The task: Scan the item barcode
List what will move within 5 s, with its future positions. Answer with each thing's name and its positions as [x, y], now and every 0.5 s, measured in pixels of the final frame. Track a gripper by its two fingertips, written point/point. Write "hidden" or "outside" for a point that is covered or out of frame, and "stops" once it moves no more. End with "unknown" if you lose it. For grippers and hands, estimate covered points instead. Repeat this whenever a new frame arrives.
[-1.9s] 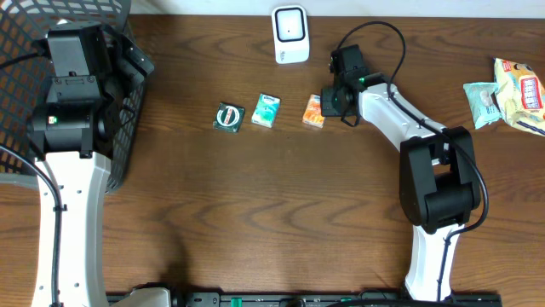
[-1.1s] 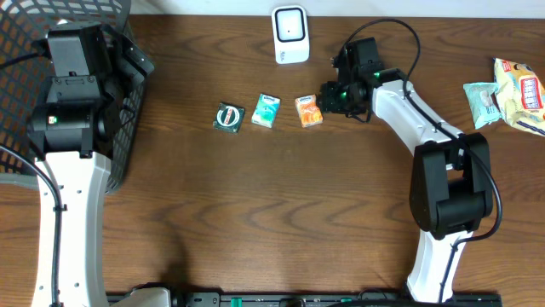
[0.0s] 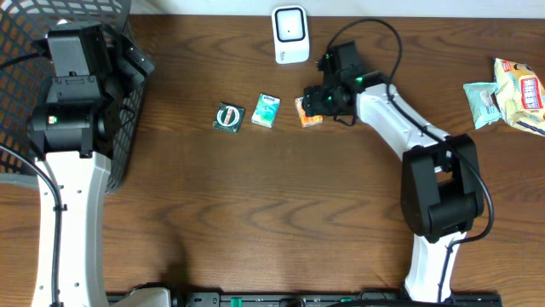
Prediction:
small orange tissue pack: [309, 111] [307, 112] [307, 111] [308, 101] [312, 93] [311, 92] [306, 94] [302, 95] stops
right gripper: [303, 107]/[324, 107] [304, 113]/[318, 114] [308, 111]/[314, 112] [312, 102]/[315, 105] [314, 94]/[317, 97] [314, 93]/[317, 97] [309, 95]/[312, 98] [305, 96]/[307, 99] stops

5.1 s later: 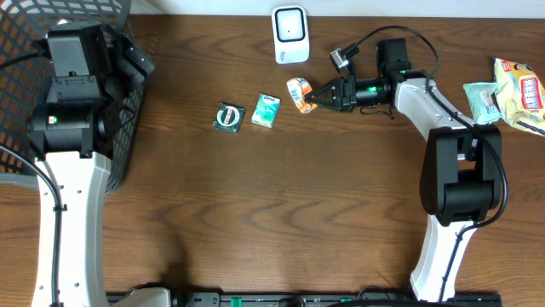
small orange tissue pack: [301, 96] [301, 96] [308, 102] [326, 112] hidden hidden [287, 17] [295, 19] hidden hidden hidden
right gripper: [304, 97]/[307, 100] [304, 98]/[307, 101] [310, 103]/[313, 106] [324, 112]/[329, 114] [319, 85]/[325, 87] [302, 36]/[308, 36] [286, 20]/[292, 20] [293, 22]/[300, 22] [324, 16]/[331, 16] [367, 18]/[373, 18] [428, 56]/[435, 57]

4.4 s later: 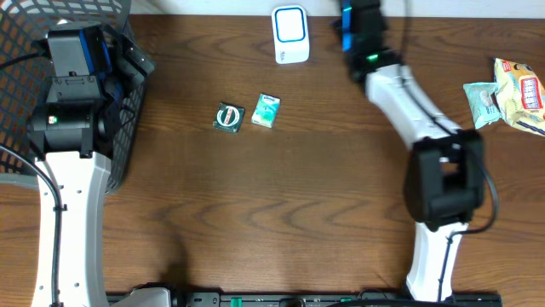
small teal tissue pack: [266, 111] [266, 111] [266, 111] [266, 111] [266, 111] [266, 111] [266, 111] [266, 111] [266, 111] [278, 116] [296, 122]
right gripper: [354, 10]/[361, 10] [416, 48]/[422, 49] [477, 86]/[484, 88] [490, 100]/[508, 104] [436, 38]/[452, 44] [290, 58]/[307, 68] [276, 92]/[292, 99] [269, 106]/[285, 112] [268, 112]/[278, 116] [280, 119]/[286, 121] [300, 124]/[305, 126]

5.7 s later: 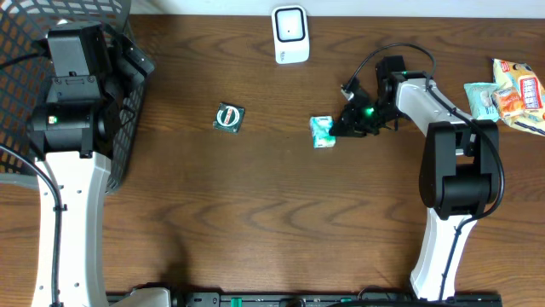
small teal tissue pack: [322, 131] [322, 132] [321, 132] [321, 132] [321, 132] [321, 132] [319, 128] [316, 121] [310, 109] [302, 110] [292, 115]
right gripper: [329, 131]/[332, 134] [325, 130]/[332, 131] [321, 128]/[333, 129] [318, 126]/[333, 127] [316, 128]/[331, 128] [318, 130]/[328, 130] [318, 127]/[324, 128] [316, 120]/[320, 122] [311, 108]/[314, 111] [302, 110]/[305, 112] [293, 115]/[295, 118]

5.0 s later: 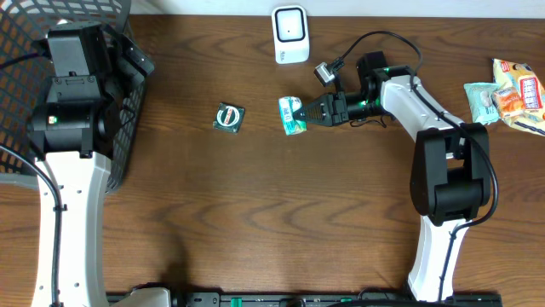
small teal tissue pack: [292, 115] [290, 128] [291, 140] [302, 143] [303, 143] [304, 142] [304, 142] [301, 138] [302, 113] [310, 82] hidden
right gripper: [293, 115]/[295, 118] [291, 127]/[294, 130] [292, 138]/[295, 141] [302, 141]/[305, 144] [303, 141]/[306, 144] [304, 141]/[307, 143] [304, 140]/[307, 143] [302, 136]/[304, 139] [302, 111]/[306, 113] [305, 54]/[311, 54] [293, 15]/[299, 15]

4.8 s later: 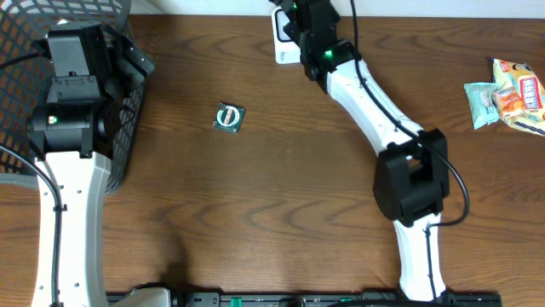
small teal tissue pack: hidden [284, 15] [282, 14] hidden hidden hidden [536, 101] stops
right gripper: [300, 13]/[306, 13] [284, 18]/[290, 18] [282, 17]/[288, 17] [365, 34]/[371, 35] [447, 52]/[454, 52] [516, 71]/[523, 72] [528, 96]/[536, 97] [513, 93]/[535, 96] [440, 47]/[460, 50] [321, 62]/[340, 72] [230, 86]/[252, 93]

